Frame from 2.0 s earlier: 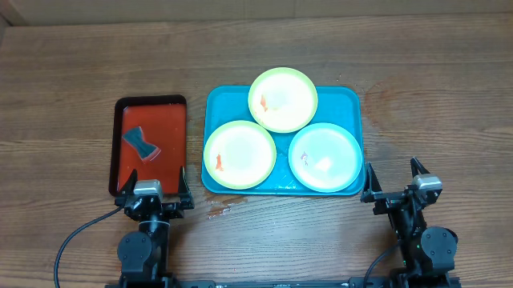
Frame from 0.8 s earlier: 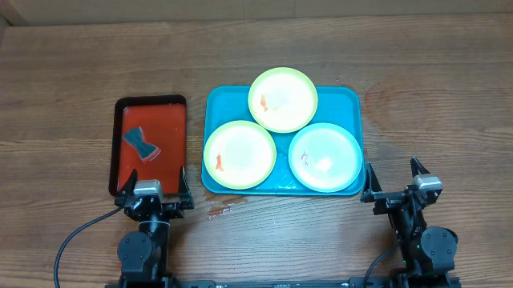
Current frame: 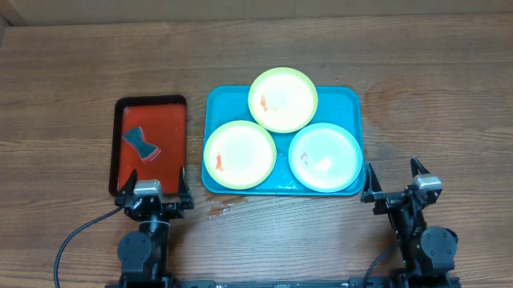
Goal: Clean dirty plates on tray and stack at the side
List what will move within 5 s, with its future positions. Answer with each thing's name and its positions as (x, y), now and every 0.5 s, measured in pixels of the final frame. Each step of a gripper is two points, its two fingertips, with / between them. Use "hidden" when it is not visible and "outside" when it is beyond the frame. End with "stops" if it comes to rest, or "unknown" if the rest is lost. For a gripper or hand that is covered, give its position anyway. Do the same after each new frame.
robot's left gripper: (137, 171)/(180, 168) (137, 171)/(180, 168) (122, 155)/(173, 159) (137, 85)/(186, 92) (111, 120)/(145, 98) (130, 140)/(154, 120) (132, 149)/(152, 129) (130, 153)/(153, 132) (148, 151)/(153, 147) (130, 155)/(155, 134) (136, 145)/(136, 145)

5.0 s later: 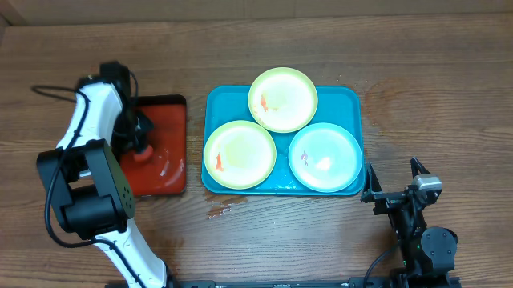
green and orange sponge: (139, 144) (127, 120) (144, 122) (182, 133) (228, 147) (247, 152) stops
robot's left gripper: (136, 145)/(136, 145) (127, 126)/(127, 126) (147, 133)/(147, 133) (229, 141)/(230, 141) (250, 149)/(251, 149) (235, 157)/(254, 158) (179, 116)/(216, 104) (181, 118)/(218, 104) (182, 118)/(218, 105) (188, 119)/(216, 110) (210, 133)/(237, 128)
robot's right gripper: (368, 164)/(411, 159) (368, 164)/(411, 159) (368, 164)/(411, 159) (368, 164)/(411, 159) (368, 164)/(411, 159) (368, 164)/(411, 159) (365, 163)/(408, 155) (381, 145)/(426, 128) (304, 105)/(315, 106) (268, 142)/(280, 141) (273, 150)/(283, 150)

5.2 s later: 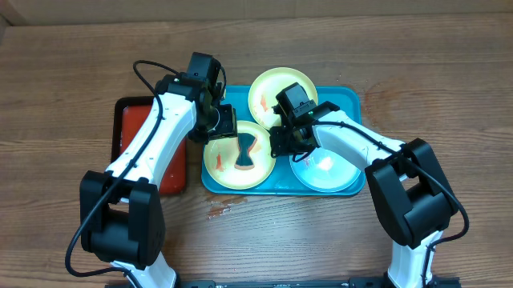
green and orange sponge: (246, 150) (248, 150) (248, 151) (247, 152) (239, 153) (231, 155) (239, 154) (240, 148) (244, 146) (238, 150) (201, 139)
yellow plate: (240, 154) (242, 154) (242, 154) (242, 154) (241, 155) (241, 155) (242, 155) (241, 154) (240, 155) (241, 153) (245, 144)
robot's left gripper: (215, 136)/(235, 132) (233, 146)/(250, 144) (241, 147)/(254, 146) (240, 150)/(249, 150) (242, 151)/(242, 151) (209, 153)/(209, 153) (240, 150)/(240, 150) (216, 152)/(216, 152) (254, 145)/(254, 145) (223, 156)/(223, 156) (198, 124)/(198, 123)
robot's right gripper: (274, 150)/(281, 150) (276, 151)/(276, 151) (275, 151)/(275, 151) (275, 151)/(275, 151) (275, 151)/(275, 151) (274, 152)/(275, 152) (275, 152)/(275, 152) (275, 151)/(275, 151) (275, 151)/(275, 151) (274, 152)/(274, 152) (282, 137)/(282, 137)

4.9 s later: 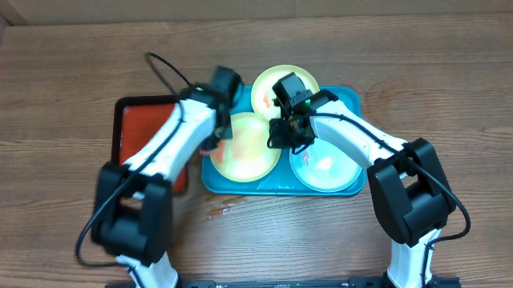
green and orange sponge: (212, 142) (156, 128) (144, 125) stops
yellow plate: (244, 147) (248, 131) (252, 104) (272, 95) (293, 86) (368, 94) (410, 100) (406, 102) stops
robot's left gripper: (204, 134)/(204, 134) (145, 117)/(146, 117) (138, 119)/(139, 119) stops
robot's right gripper: (280, 143)/(280, 143) (285, 114)/(285, 114) (267, 90)/(267, 90) (263, 97)/(263, 97) (338, 80)/(338, 80) (431, 106)/(431, 106) (435, 115)/(440, 119) (387, 71)/(410, 77) (300, 73)/(326, 61) (306, 87)/(320, 80) (310, 86)/(315, 84)

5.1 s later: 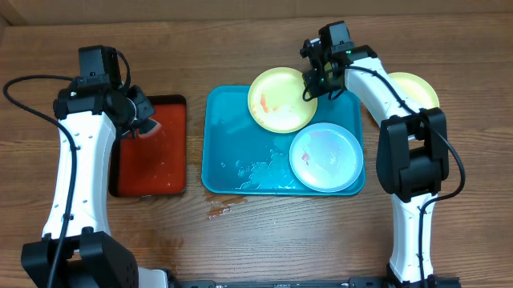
green and orange sponge: (144, 125) (177, 119) (225, 124) (243, 131) (230, 129) (234, 134) (236, 133) (239, 135) (236, 142) (196, 130) (160, 120)
yellow plate: (283, 100) (261, 122) (252, 134) (249, 135) (247, 135) (246, 136) (246, 136) (245, 136) (244, 135) (247, 130) (255, 116)
robot's left gripper: (139, 117)/(139, 117) (165, 108)/(165, 108) (234, 117)/(235, 117) (245, 126)/(245, 126) (220, 129)/(220, 129) (240, 128)/(241, 128) (216, 141)/(216, 141) (249, 128)/(249, 128) (231, 144)/(232, 144) (195, 111)/(195, 111) (149, 115)/(150, 115)
robot's right gripper: (311, 87)/(312, 86) (291, 118)/(291, 118) (281, 130)/(287, 129) (281, 128)/(281, 128) (279, 129)/(279, 129) (278, 129)/(278, 129) (278, 128)/(278, 128) (278, 128)/(278, 128) (276, 129)/(277, 129) (283, 127)/(283, 127) (281, 93)/(281, 93)

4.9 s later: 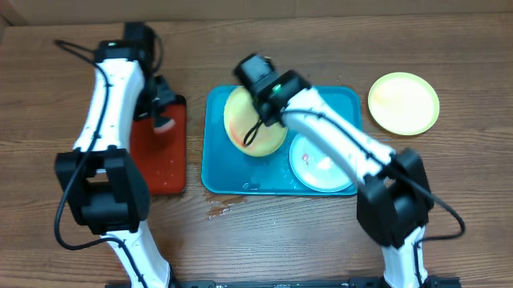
green and orange sponge: (162, 119) (152, 121) (153, 121) (156, 120) (160, 119) (161, 119) (161, 119) (161, 119) (161, 119) (166, 117) (219, 117)
yellow plate: (255, 122) (256, 91) (265, 101) (343, 86) (405, 89) (405, 101) stops
light blue plate: (325, 158) (325, 158) (325, 158) (325, 158) (325, 158) (325, 158) (325, 158) (325, 158) (321, 158) (316, 158) (281, 134)
robot's left gripper: (157, 114)/(157, 114) (146, 116)/(147, 116) (147, 116)/(147, 116) (150, 116)/(150, 115) (156, 114)/(156, 114) (156, 114)/(156, 114) (156, 114)/(156, 114) (156, 114)/(156, 114) (156, 114)/(156, 114) (162, 111)/(162, 111) (217, 111)/(217, 111)
robot's right gripper: (285, 102)/(285, 102) (270, 76)/(270, 76) (282, 81)/(282, 81) (397, 86)/(397, 86) (447, 105)/(447, 105) (406, 97)/(427, 107) (333, 123)/(354, 115) (336, 141)/(356, 131) (340, 154)/(356, 150) (343, 162)/(350, 162) (313, 136)/(314, 136)

